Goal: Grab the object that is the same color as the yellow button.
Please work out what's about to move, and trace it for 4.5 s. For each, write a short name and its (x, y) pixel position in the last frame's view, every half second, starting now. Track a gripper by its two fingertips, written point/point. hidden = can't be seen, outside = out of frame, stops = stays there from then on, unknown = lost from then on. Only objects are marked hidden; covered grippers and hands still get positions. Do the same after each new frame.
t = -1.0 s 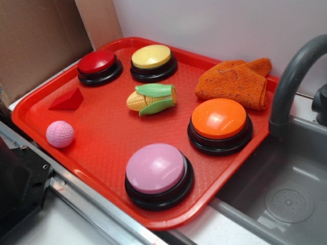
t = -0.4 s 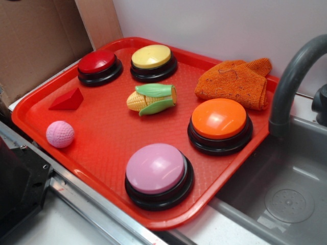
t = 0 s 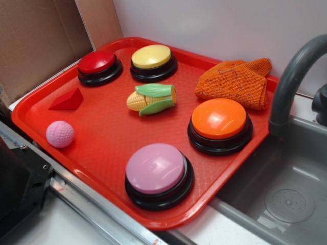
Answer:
toy corn cob with green husk: (152, 99) (152, 99) (152, 99) (152, 99) (152, 99) (152, 99) (152, 96) (142, 81) (110, 27) hidden
robot's right gripper: outside (133, 1)/(141, 23) (142, 35)/(152, 52) (141, 66)/(149, 84) (144, 77)/(151, 97) (143, 92)/(150, 114) (136, 99)/(144, 117) (128, 95)/(138, 111) (89, 31)/(104, 39) outside

